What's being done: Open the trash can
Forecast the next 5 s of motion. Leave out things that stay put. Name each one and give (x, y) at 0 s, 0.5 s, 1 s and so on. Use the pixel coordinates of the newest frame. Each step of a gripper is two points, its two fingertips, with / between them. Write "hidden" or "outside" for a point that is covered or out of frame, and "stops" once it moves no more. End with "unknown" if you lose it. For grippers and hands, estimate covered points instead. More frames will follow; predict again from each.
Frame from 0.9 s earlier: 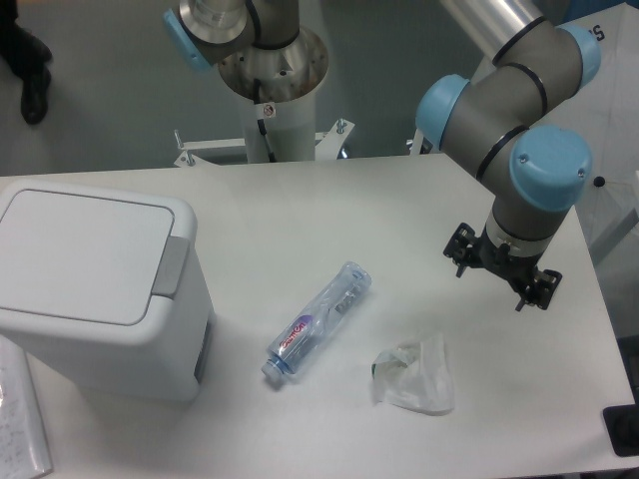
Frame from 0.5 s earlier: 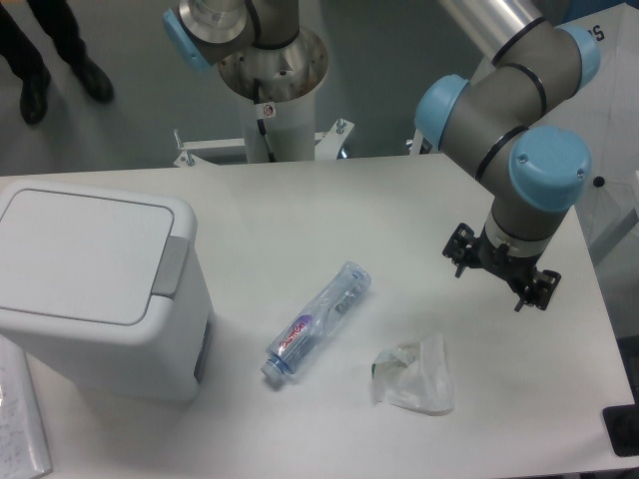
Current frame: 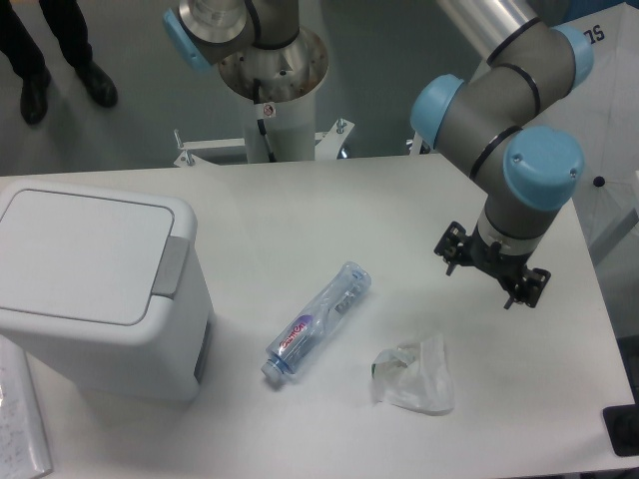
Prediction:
white trash can lid: (84, 255) (84, 255) (84, 255) (84, 255) (84, 255) (84, 255) (78, 253) (54, 241) (29, 229) (10, 220) (10, 220)
gripper: (511, 304)/(456, 274) (488, 287)/(433, 261) (434, 262)/(380, 240) (385, 260)/(324, 245) (336, 265)/(268, 257) (286, 268)/(216, 260) (268, 275)/(198, 268) (259, 282)/(189, 275) (259, 284)/(190, 277) (265, 287)/(191, 277) (343, 286)/(269, 277)

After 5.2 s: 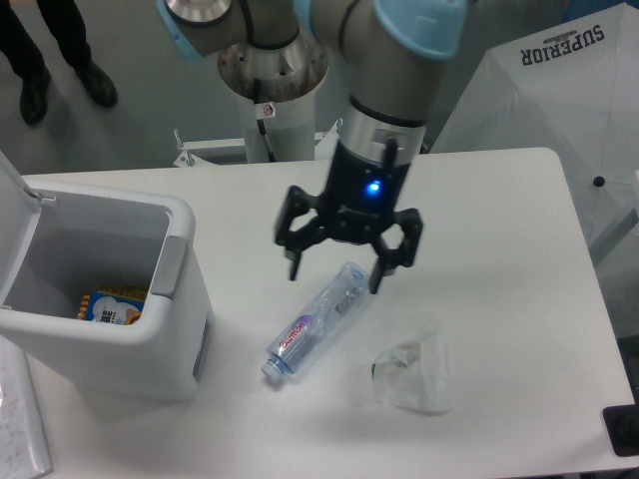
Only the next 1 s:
gripper: (372, 284)/(299, 273) (446, 294)/(377, 282) (499, 291)/(437, 270)

